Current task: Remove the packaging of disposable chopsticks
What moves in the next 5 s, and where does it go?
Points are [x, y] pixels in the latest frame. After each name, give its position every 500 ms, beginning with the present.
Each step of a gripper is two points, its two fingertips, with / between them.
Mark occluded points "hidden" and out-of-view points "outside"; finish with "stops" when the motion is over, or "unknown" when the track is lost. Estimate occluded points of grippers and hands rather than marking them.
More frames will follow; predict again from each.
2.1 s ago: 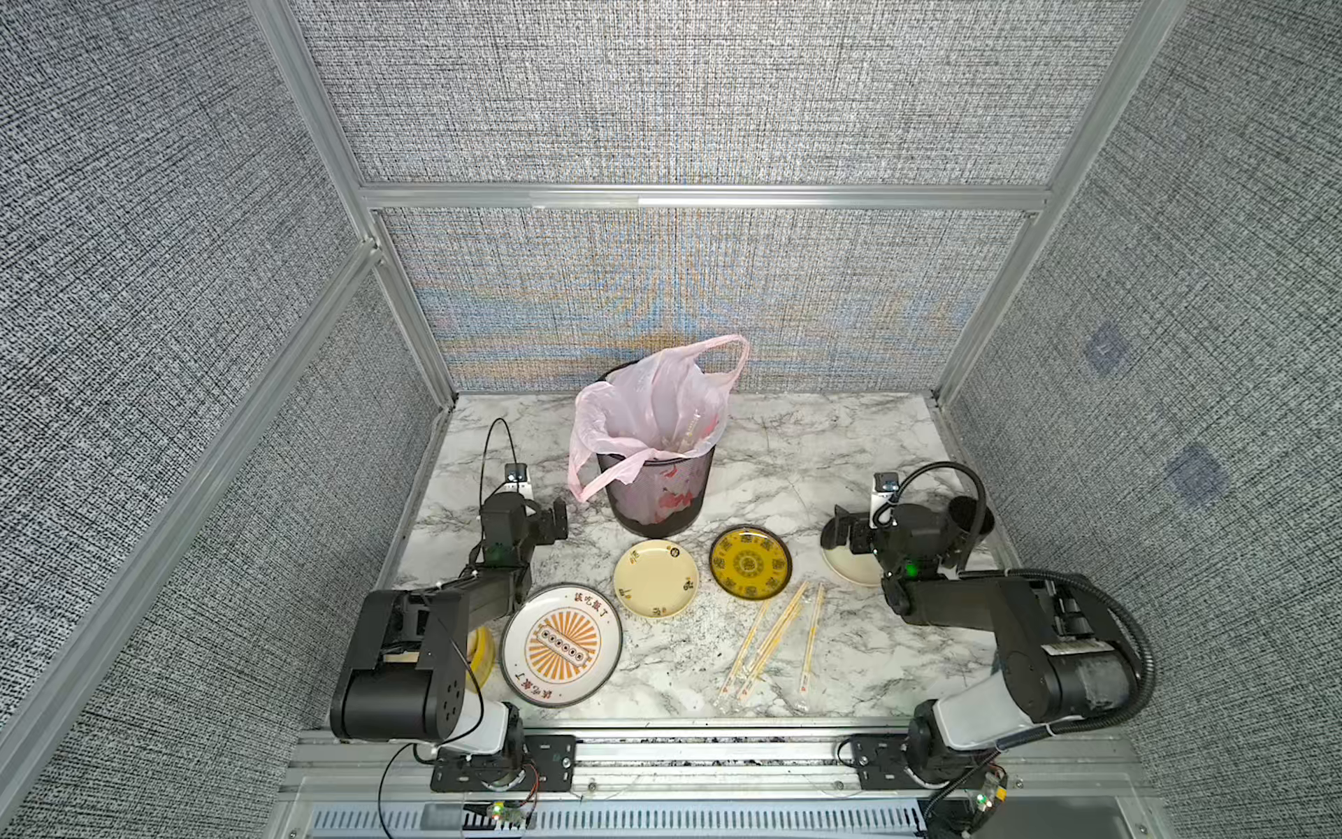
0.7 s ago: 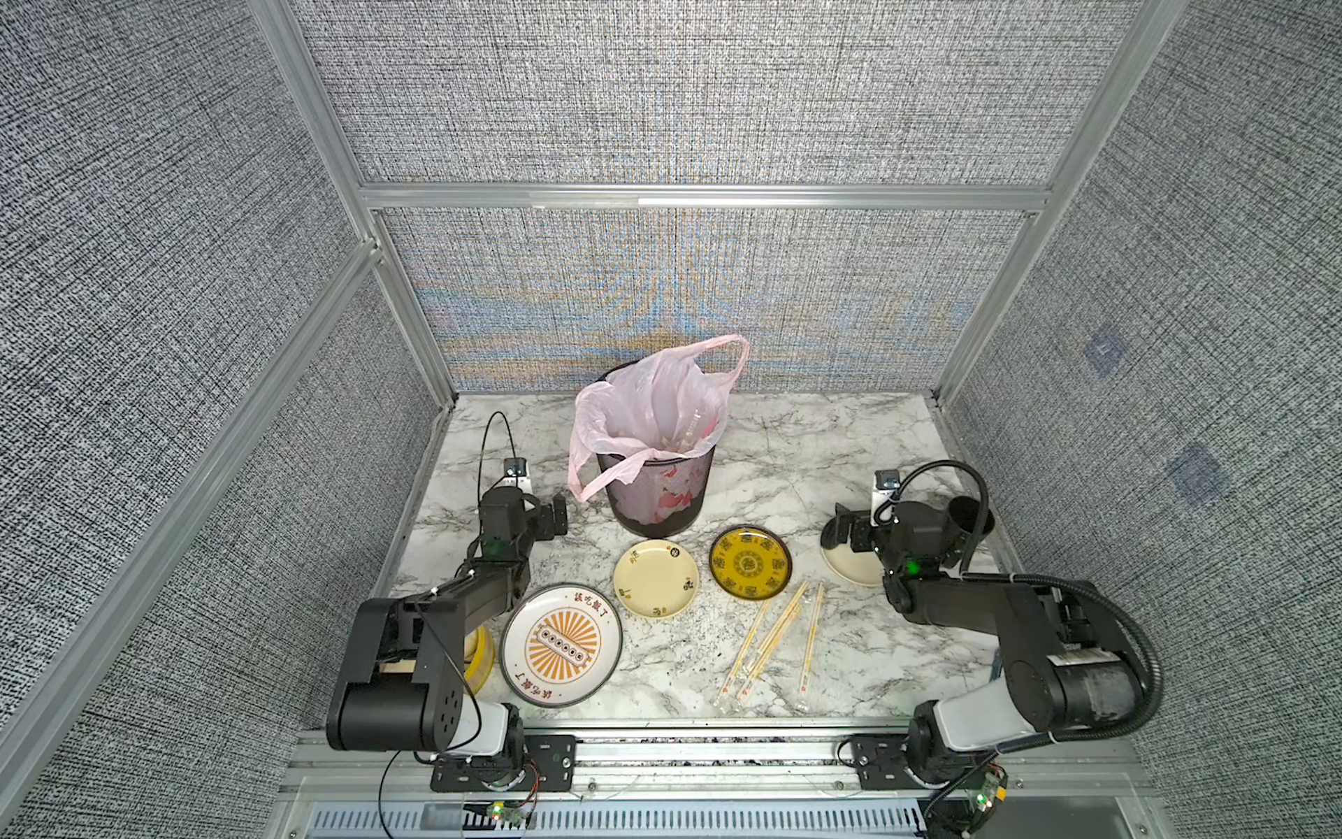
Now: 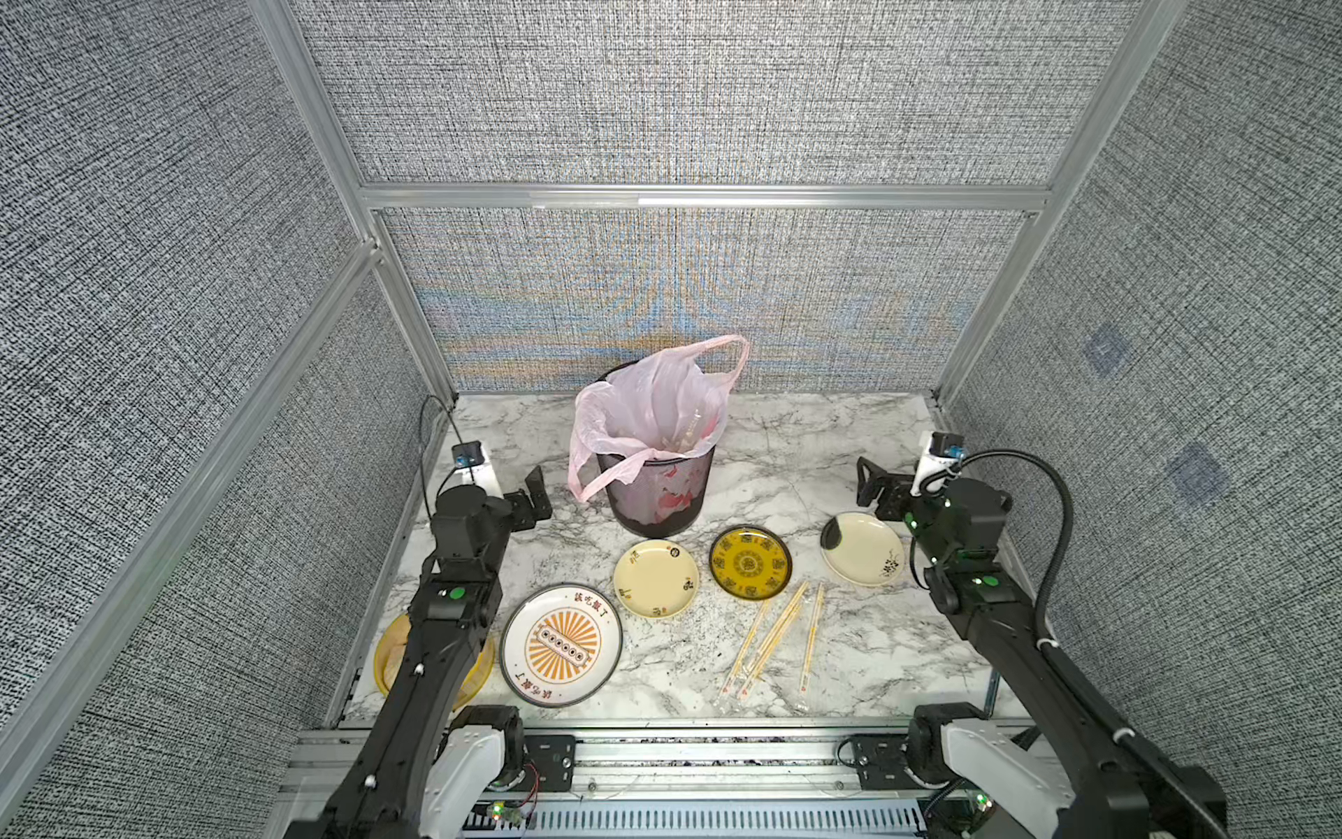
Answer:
robot's left gripper: [478, 480]/[537, 469] [476, 521]/[520, 497] [562, 522]/[601, 520] [636, 568]/[674, 587] [682, 596]/[723, 624] [703, 599]/[745, 627] stops
robot's right gripper: [861, 460]/[914, 464] [848, 490]/[889, 498] [792, 554]/[837, 550] [799, 607]/[842, 606] [806, 634]/[838, 634] [811, 645]/[835, 645] [813, 646]/[832, 646] [809, 633]/[828, 633] [808, 635]/[828, 635] [811, 628]/[814, 628] [819, 623]/[820, 623]

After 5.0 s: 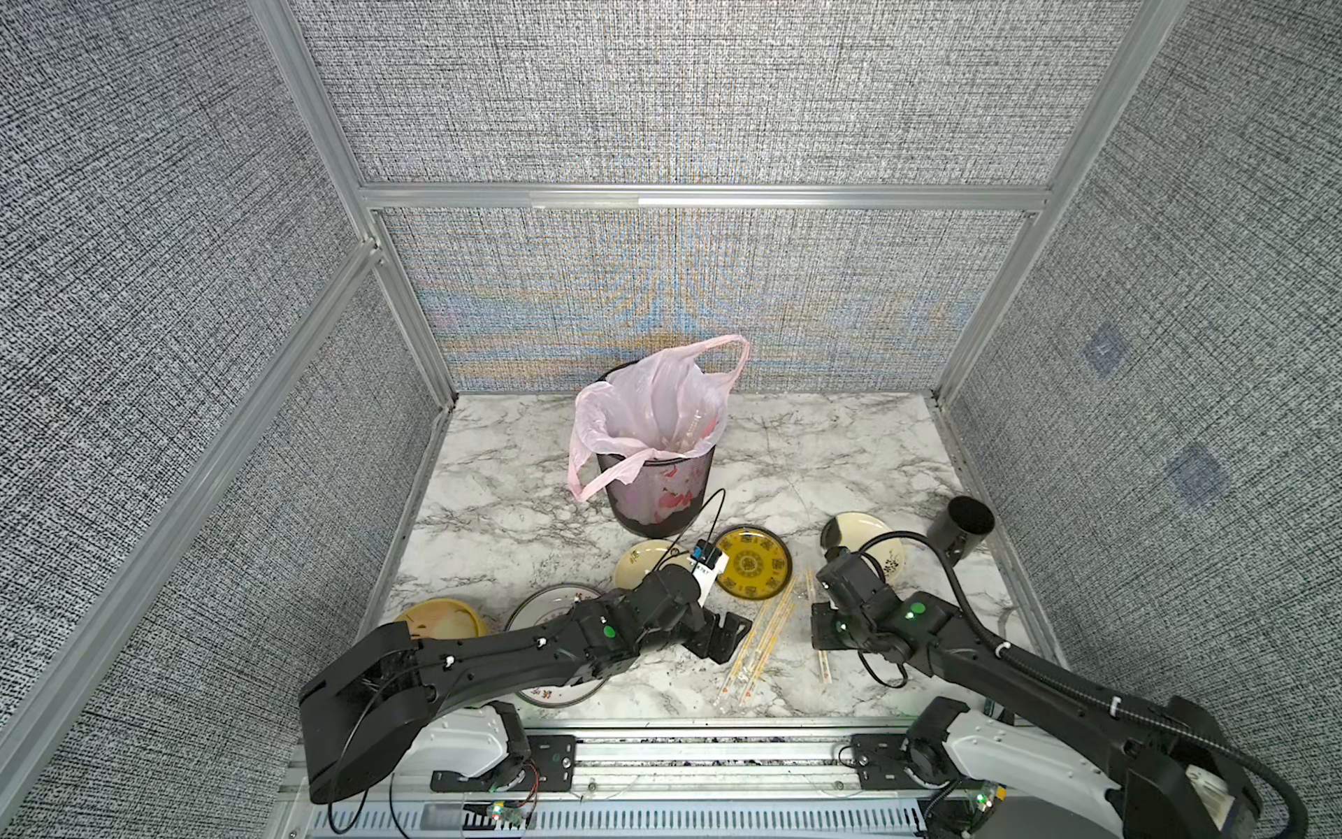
wooden chopsticks pair: [818, 625] [789, 588] [768, 568] [764, 567] [766, 557] stops
clear plastic chopstick wrapper: [818, 627] [789, 590] [768, 570] [764, 569] [766, 559] stops
robot's left gripper: [706, 598]/[749, 625] [737, 562]/[774, 584] [744, 534]/[776, 549] [779, 549]/[782, 551] [786, 539]/[788, 541] [794, 531]/[796, 533] [775, 498]/[790, 520] [788, 526]/[790, 529] stops
robot's right gripper: [819, 623]/[820, 623] [797, 594]/[798, 594] [769, 581]/[770, 581] [763, 590]/[768, 585] [748, 607]/[759, 579] [756, 604]/[757, 601] [746, 603]/[746, 600] [748, 605]/[749, 603] [746, 605]/[747, 603] [745, 609]/[748, 592] [747, 597]/[748, 596]

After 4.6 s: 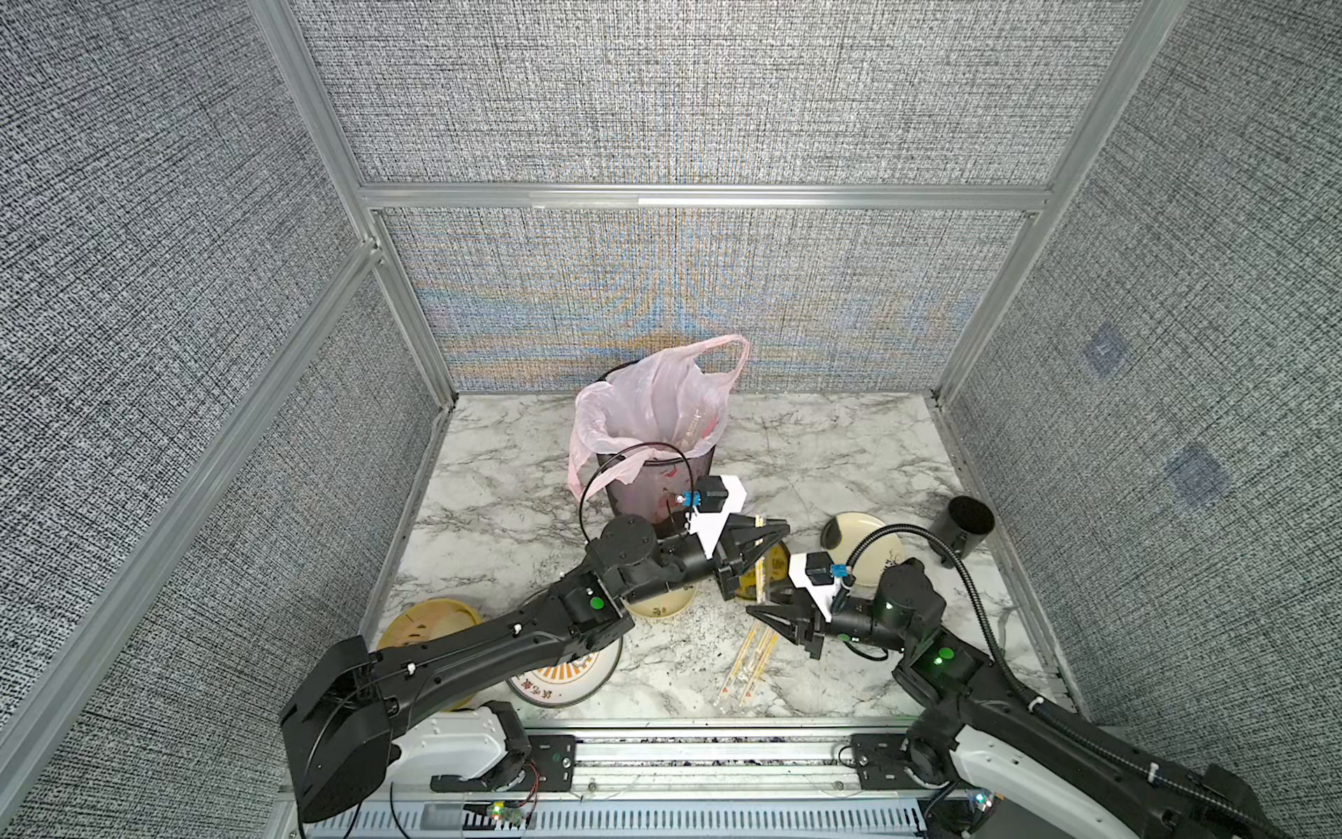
robot's left gripper: [785, 523]/[787, 526] [781, 529]/[783, 532] [771, 526]/[772, 529] [779, 523]/[780, 525] [772, 522]/[774, 524] [775, 521]/[777, 523] [777, 529]/[779, 532] [778, 527]/[779, 530] [777, 527]/[779, 530] [780, 534]/[782, 537] [781, 555]/[784, 561]
robot's right gripper: [746, 608]/[749, 591] [747, 598]/[748, 595] [744, 604]/[745, 601] [749, 602]/[750, 599] [751, 598]/[752, 595] [751, 599]/[752, 596] [751, 591]/[752, 588] [752, 589]/[753, 586] [752, 582]/[753, 579] stops

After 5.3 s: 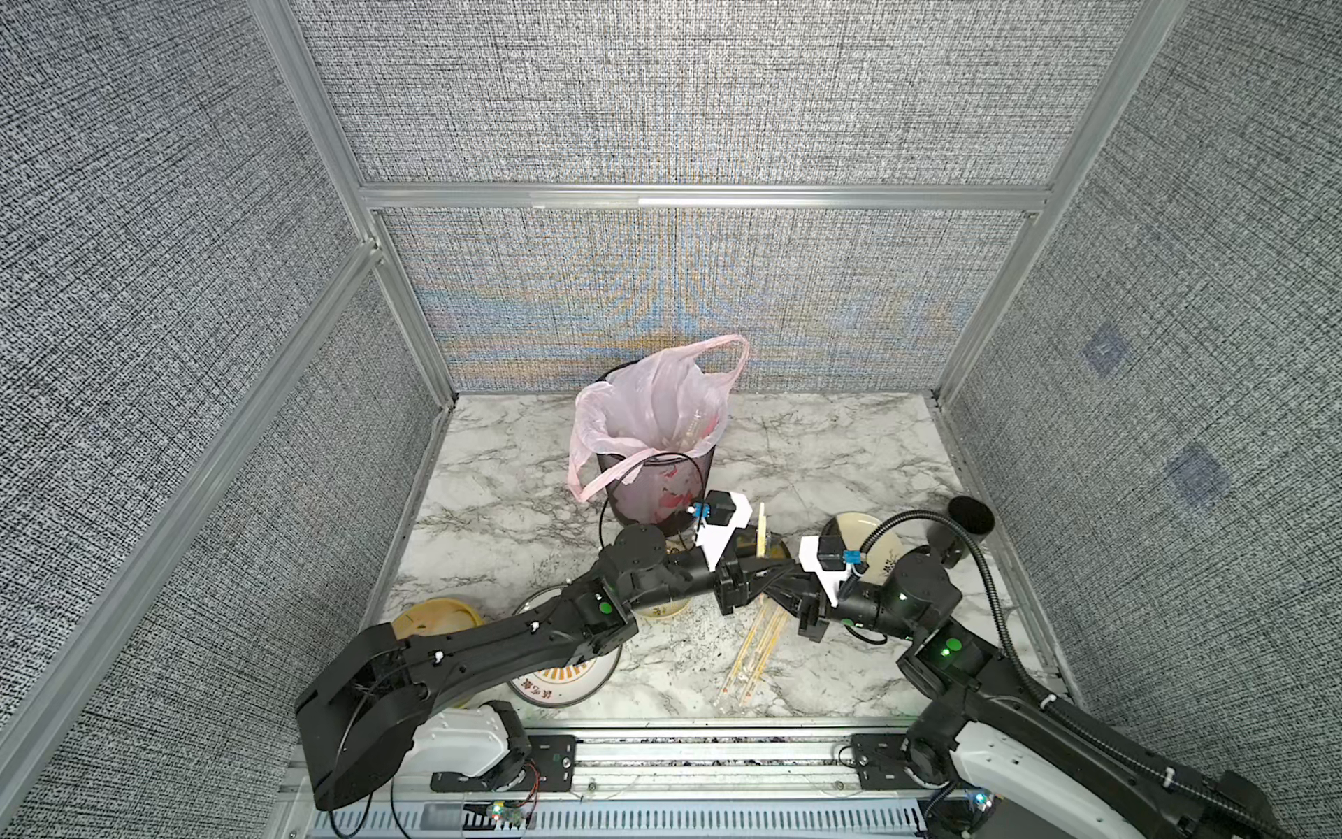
clear plastic chopstick wrapper: [761, 547] [761, 550] [757, 549] [755, 553] [755, 556] [756, 558] [756, 560] [754, 571] [753, 584] stops
robot's left gripper: [781, 539]/[793, 562] [768, 523]/[783, 554] [771, 532]/[773, 536] [767, 539]/[769, 543] [770, 543]/[771, 546] [770, 555]/[772, 561] [769, 565]/[770, 569] [762, 582]/[763, 585] stops
robot's right gripper: [748, 578]/[749, 575] [746, 574]/[747, 571] [744, 573]/[745, 570] [742, 578]/[743, 575] [744, 581]/[745, 578] [746, 580]/[746, 577] [744, 582]/[746, 574] [756, 581]/[765, 531] [751, 568]/[752, 549] [746, 566]/[746, 563] [749, 566]/[749, 563]

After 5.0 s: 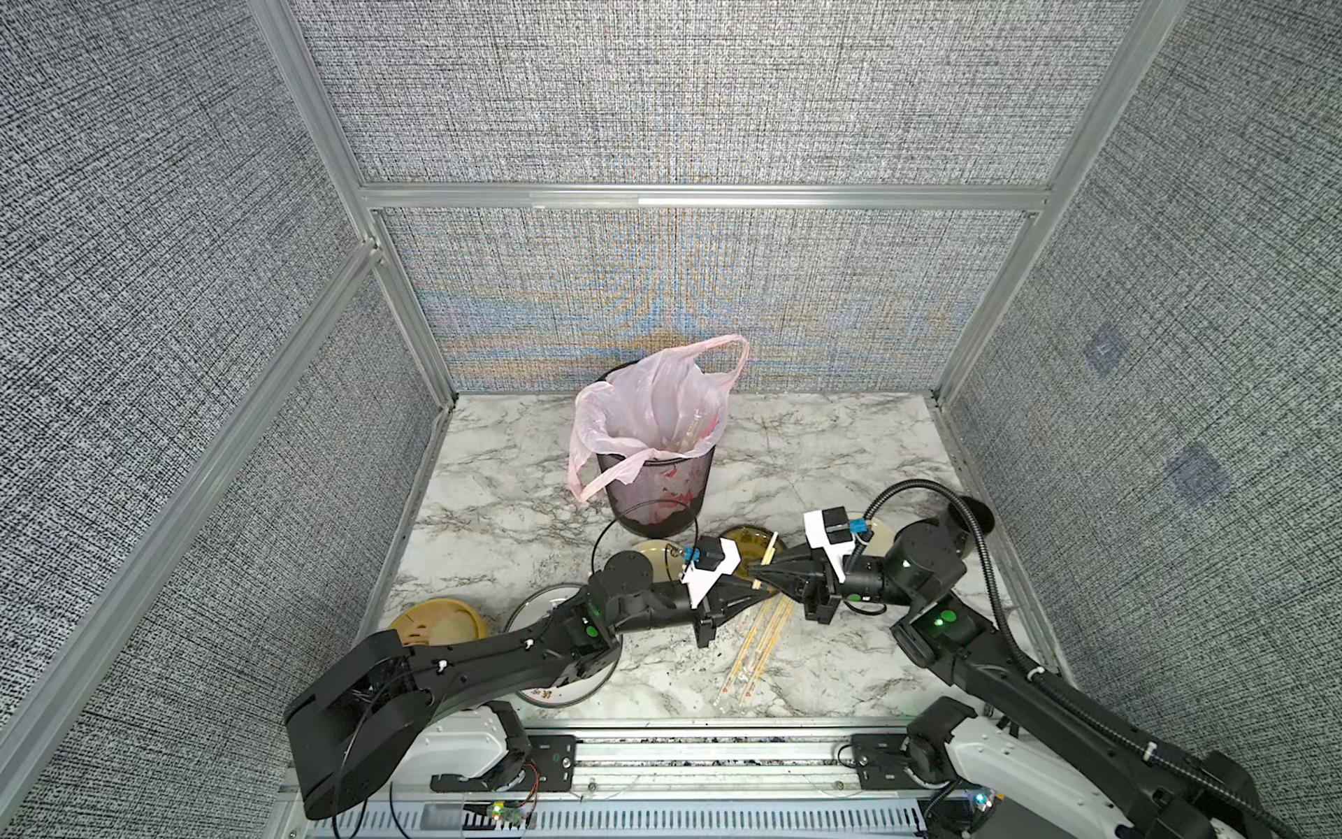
wooden chopsticks pair: [763, 566] [767, 562] [762, 564] [756, 567] [749, 569] [738, 572] [728, 575] stops
clear plastic chopstick wrapper: [753, 587] [744, 610] [726, 566] [707, 522] [692, 487] hidden hidden hidden hidden hidden hidden
robot's left gripper: [765, 590]/[766, 594] [758, 604]/[760, 610] [749, 612]/[750, 614] [698, 536]/[699, 537] [662, 393]/[663, 394] [663, 385]/[664, 386] [638, 385]/[639, 385] [619, 371]/[657, 382] [618, 375]/[654, 384] [591, 416]/[646, 426] [599, 475]/[648, 486]
robot's right gripper: [749, 566]/[749, 563] [756, 552]/[757, 548] [782, 529]/[782, 526] [767, 548]/[768, 545] [731, 570]/[732, 567] [711, 574]/[712, 571] [715, 569]/[716, 567] [715, 571]/[716, 569] stops

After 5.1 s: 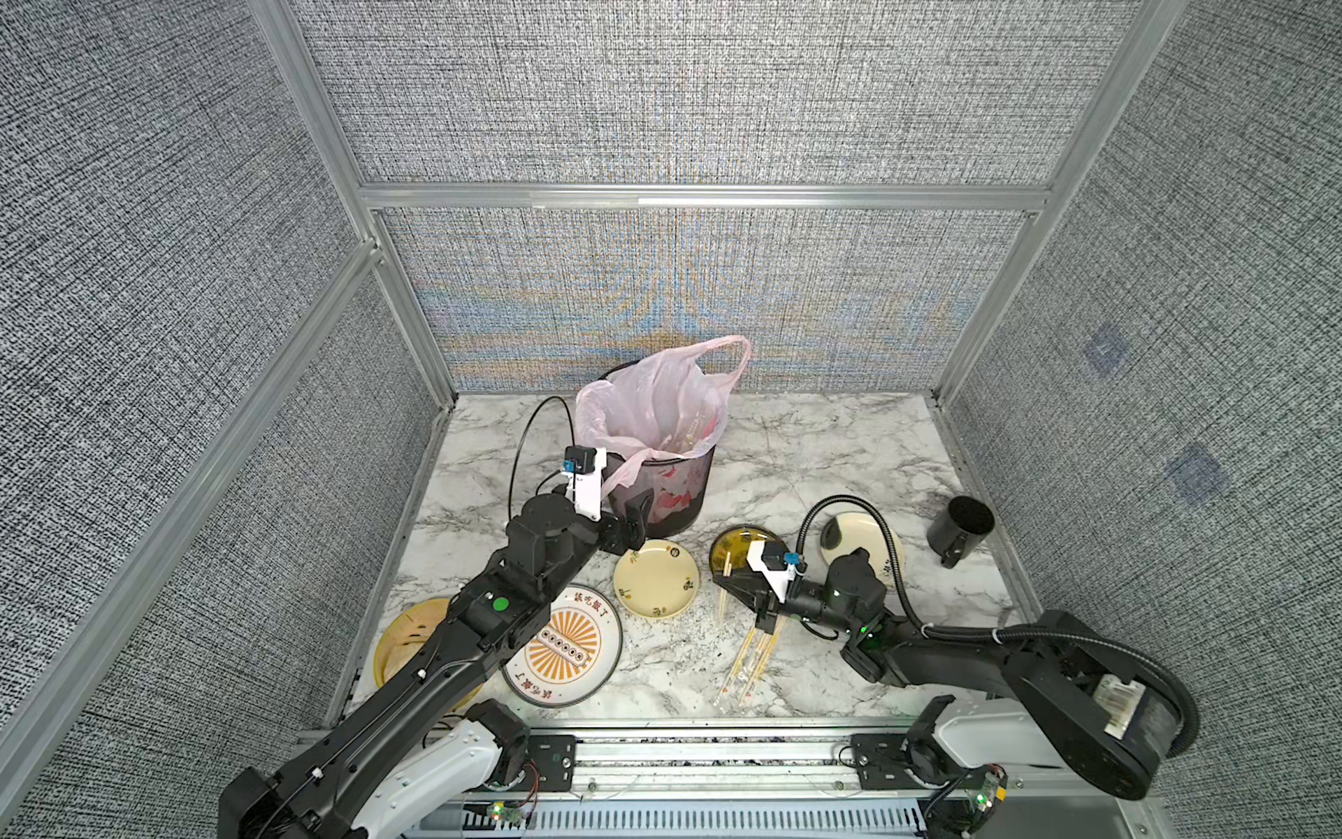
wooden chopsticks pair: [725, 585] [759, 532] [827, 520] [861, 555] stops
robot's left gripper: [603, 480]/[651, 492] [611, 488]/[660, 504] [658, 533]/[697, 561] [686, 556]/[721, 590] [703, 570]/[737, 607] stops
robot's right gripper: [713, 577]/[714, 575] [749, 508]/[751, 506] [819, 498]/[822, 498] [851, 526]/[853, 526] [851, 538]/[853, 538] [846, 541]/[854, 541] [849, 539]/[861, 539] [849, 543]/[863, 544] [856, 539]/[870, 540] [860, 562]/[868, 563] [860, 565]/[866, 566]

